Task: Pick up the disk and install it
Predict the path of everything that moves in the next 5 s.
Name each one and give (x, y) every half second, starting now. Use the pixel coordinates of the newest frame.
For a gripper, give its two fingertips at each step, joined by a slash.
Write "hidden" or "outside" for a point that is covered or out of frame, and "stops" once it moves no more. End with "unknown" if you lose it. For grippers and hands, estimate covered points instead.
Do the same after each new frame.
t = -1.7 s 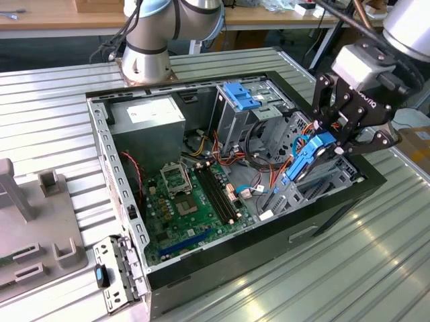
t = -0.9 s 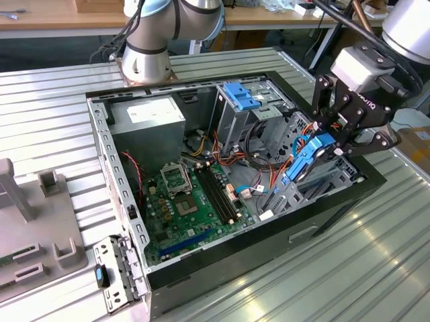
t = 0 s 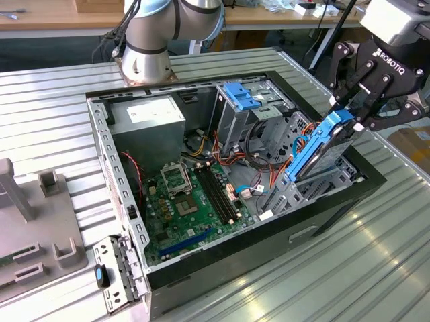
hard disk in blue caddy: (322, 146) (322, 146) (317, 153) (306, 171) (298, 185) stops

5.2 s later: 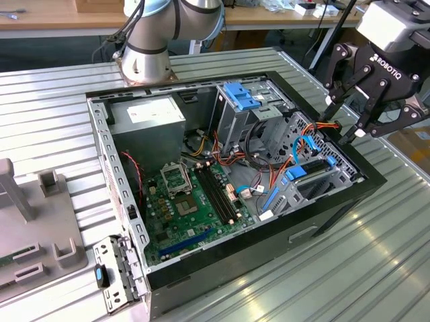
gripper: (327, 120)/(345, 140) (325, 124)/(343, 144) (324, 129)/(341, 148) (322, 134)/(339, 152) (322, 134)/(338, 153) (322, 134)/(338, 153) (322, 134)/(338, 153) (320, 134)/(338, 152) stops

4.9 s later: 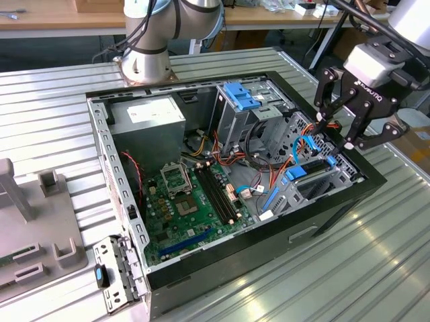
gripper: (319, 133)/(337, 150) (317, 131)/(335, 148) (315, 128)/(333, 145) (314, 125)/(332, 143) (313, 124)/(330, 141) (310, 121)/(327, 138) (311, 119)/(327, 135) (317, 117)/(334, 132) stops

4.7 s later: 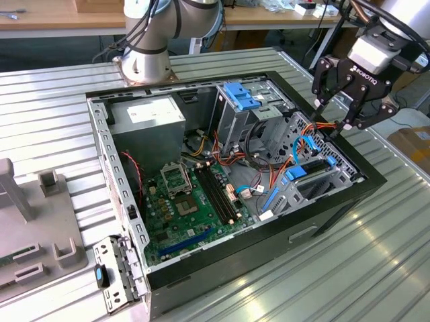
gripper: (317, 118)/(335, 132) (317, 117)/(335, 132) (317, 117)/(335, 132) (317, 117)/(335, 131) (318, 116)/(337, 130) (319, 117)/(339, 130) (323, 114)/(342, 127) stops

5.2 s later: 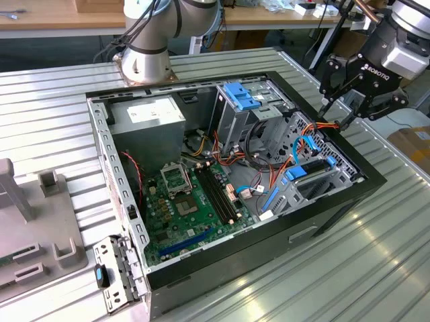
gripper: (323, 114)/(343, 125) (331, 112)/(351, 122) (333, 112)/(353, 121) (340, 119)/(360, 128) (345, 124)/(365, 133) (344, 127)/(364, 133) (344, 128)/(364, 133) (344, 128)/(364, 133) (342, 128)/(361, 132) (341, 122)/(360, 125) (338, 126)/(357, 129)

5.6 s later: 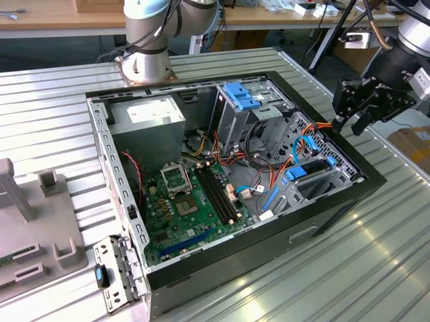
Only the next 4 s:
gripper: (336, 127)/(355, 129) (333, 128)/(351, 131) (336, 129)/(347, 131) (337, 130)/(346, 131) (336, 130)/(344, 130) (335, 129)/(344, 129) stops

